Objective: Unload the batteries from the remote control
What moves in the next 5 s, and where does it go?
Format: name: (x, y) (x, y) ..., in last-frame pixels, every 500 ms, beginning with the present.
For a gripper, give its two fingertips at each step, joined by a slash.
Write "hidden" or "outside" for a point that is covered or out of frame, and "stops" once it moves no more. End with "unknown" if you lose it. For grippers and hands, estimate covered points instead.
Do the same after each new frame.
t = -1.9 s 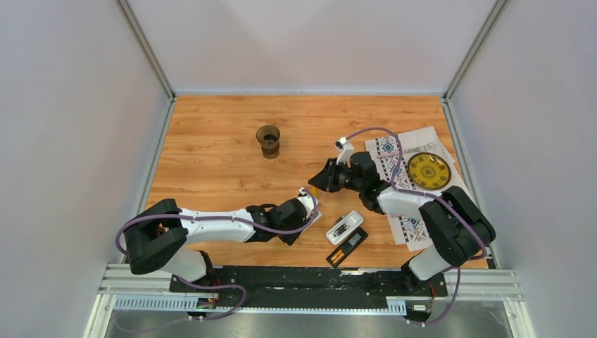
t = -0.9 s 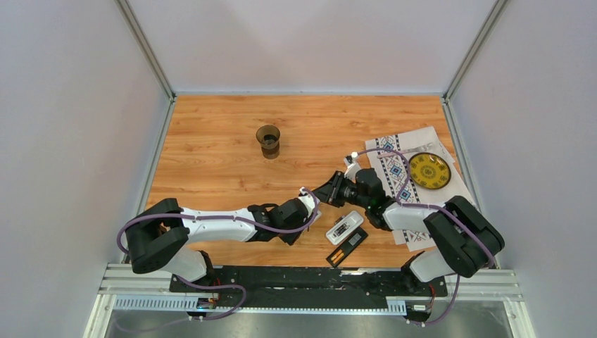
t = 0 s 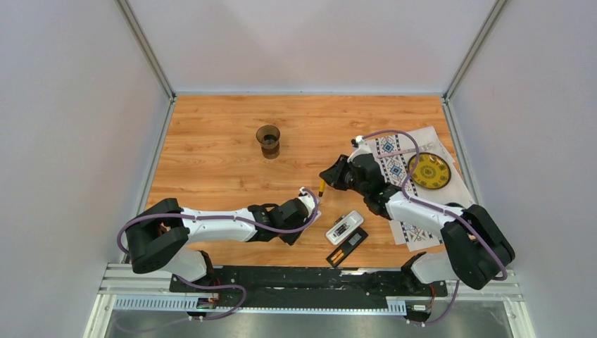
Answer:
yellow-handled screwdriver: (321, 190) (320, 191) hidden hidden (325, 175) (344, 171) (349, 178) (344, 184) (337, 185) (323, 185) (316, 183)
slim white remote: (307, 223) (307, 223) (307, 223) (307, 223) (309, 219) (304, 183) (260, 172) (243, 192) stops
robot's left gripper: (291, 229)/(298, 235) (291, 229)/(298, 235) (291, 229)/(298, 235) (291, 229)/(298, 235) (291, 229)/(297, 235) (298, 192)/(305, 197) (251, 181)/(260, 183) (236, 202)/(245, 202) (228, 200)/(251, 199) (262, 180)/(279, 183) (313, 188)/(318, 190)
robot's right gripper: (322, 174)/(324, 175) (321, 179)/(323, 179) (313, 185)/(315, 185) (307, 184)/(309, 184) (314, 171)/(316, 172) (353, 149)/(355, 150) (353, 160)/(356, 161) (345, 167)/(347, 167) (340, 165)/(342, 165) (319, 167)/(321, 167) (312, 163)/(314, 164)

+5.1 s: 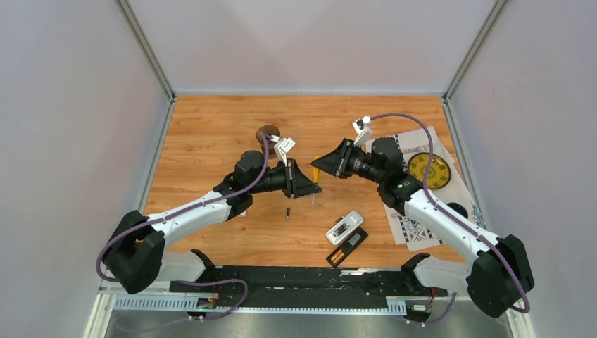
yellow-handled screwdriver: (315, 182) (309, 180) (300, 184) (298, 185) (298, 185) (328, 180) (355, 177) (357, 181) stops
robot's left gripper: (320, 188)/(321, 189) (314, 185)/(314, 185) (304, 192)/(304, 192) (302, 192)/(302, 192) (300, 192)/(300, 192) (285, 190)/(298, 200) (300, 219)/(315, 230) (321, 230)/(334, 247) (324, 230)/(336, 246) (332, 228)/(338, 237) (328, 221)/(337, 231)
robot's right gripper: (312, 163)/(314, 163) (306, 160)/(319, 161) (301, 164)/(309, 161) (298, 167)/(300, 166) (298, 167)/(299, 167) (322, 161)/(324, 162) (362, 163)/(364, 164) (363, 169)/(365, 170) stops

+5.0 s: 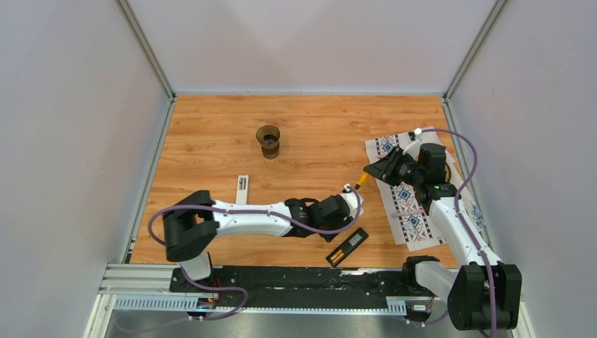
yellow-handled screwdriver: (359, 183) (357, 183) (356, 182) (347, 186) (337, 190) (331, 192) stops
wide white remote: (345, 219) hidden hidden (324, 219) stops
robot's left gripper: (328, 220)/(337, 231) (306, 213)/(315, 222) (306, 222)/(315, 231) (301, 223)/(314, 236) (306, 223)/(316, 234) stops
robot's right gripper: (365, 168)/(367, 170) (365, 168)/(367, 170) (361, 168)/(363, 169) (351, 172)/(353, 173) (336, 179)/(338, 180) (332, 178)/(335, 179) (331, 181)/(334, 181) stops

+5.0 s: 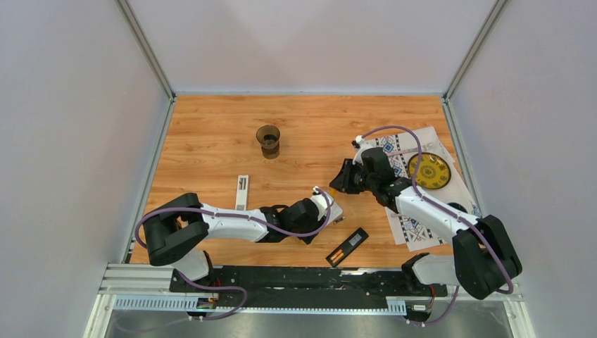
robot's left gripper: (308, 224)/(317, 233) (308, 224)/(317, 233) (307, 224)/(317, 233) (307, 223)/(317, 233) (304, 224)/(315, 235) (298, 220)/(313, 232) (300, 220)/(313, 227) (307, 227)/(317, 233) (321, 234)/(329, 240) (310, 224)/(320, 229) (312, 222)/(322, 226)
robot's right gripper: (331, 185)/(334, 185) (329, 185)/(332, 185) (324, 181)/(327, 181) (317, 186)/(319, 187) (321, 181)/(323, 181) (329, 177)/(331, 177) (332, 179)/(334, 180) stops

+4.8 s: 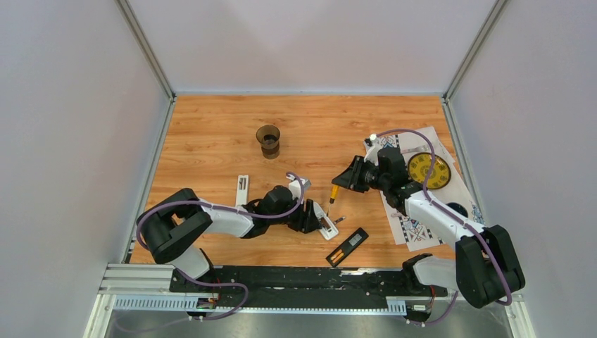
yellow-handled screwdriver: (332, 196) (331, 199) (330, 202) (327, 204) (325, 204) (325, 204) (322, 204) (322, 204) (331, 196) (344, 191) (350, 192)
small dark battery: (325, 224) (324, 224) (323, 224) (323, 224) (323, 224) (323, 224) (321, 238) (323, 249) stops
robot's left gripper: (312, 222)/(322, 226) (312, 222)/(322, 226) (312, 228)/(315, 229) (315, 230)/(315, 230) (317, 231)/(317, 231) (318, 231)/(318, 231) (318, 230)/(318, 230) (315, 229)/(315, 229) (304, 212)/(316, 219) (289, 210)/(304, 219) (273, 210)/(291, 217)
robot's right gripper: (333, 181)/(336, 181) (333, 181)/(336, 182) (329, 189)/(331, 189) (326, 192)/(328, 192) (323, 192)/(326, 193) (322, 192)/(325, 192) (319, 188)/(322, 189) (319, 189)/(322, 190) (326, 179)/(329, 180) (351, 173)/(353, 174) (352, 174)/(355, 175)

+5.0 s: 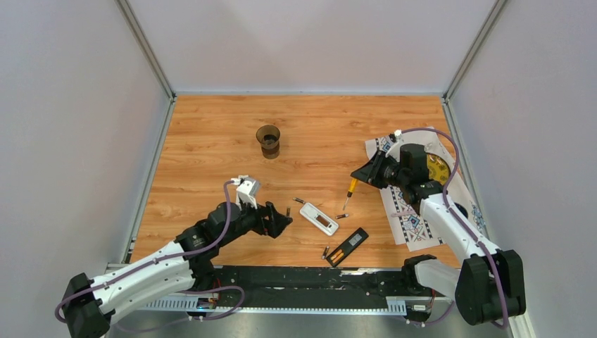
black remote with orange batteries: (347, 247) (347, 247) (347, 247) (347, 247) (347, 247) (341, 243) (323, 241) (300, 247) stops
robot's left gripper: (273, 210)/(291, 218) (299, 220)/(316, 233) (337, 233)/(353, 253) (335, 242)/(349, 262) (344, 248)/(349, 255) (349, 239)/(355, 247) (316, 239)/(323, 246) (289, 247)/(297, 252) (290, 245)/(298, 251) (291, 243)/(299, 249) (294, 240)/(301, 246)

